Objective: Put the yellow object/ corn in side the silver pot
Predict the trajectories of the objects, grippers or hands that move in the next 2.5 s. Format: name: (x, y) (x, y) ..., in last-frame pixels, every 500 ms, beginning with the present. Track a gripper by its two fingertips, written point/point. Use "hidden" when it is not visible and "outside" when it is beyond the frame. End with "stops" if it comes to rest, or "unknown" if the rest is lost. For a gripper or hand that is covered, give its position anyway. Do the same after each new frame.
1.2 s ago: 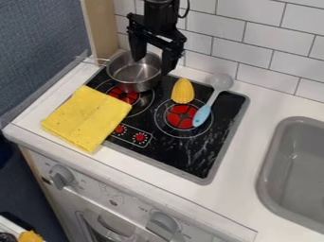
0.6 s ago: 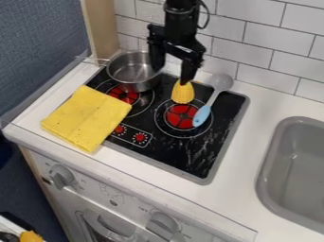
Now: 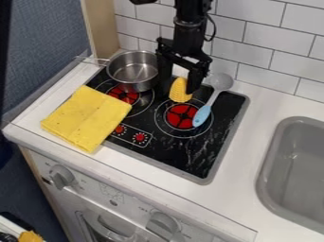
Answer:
yellow toy corn: (181, 90) (174, 88) (153, 73) (132, 58) (131, 65) (134, 76)
black robot gripper: (164, 83)/(190, 94) (160, 92)/(183, 100) (141, 78)/(162, 84) (121, 63)/(141, 68) (118, 68)/(142, 74) (119, 76)/(147, 82)

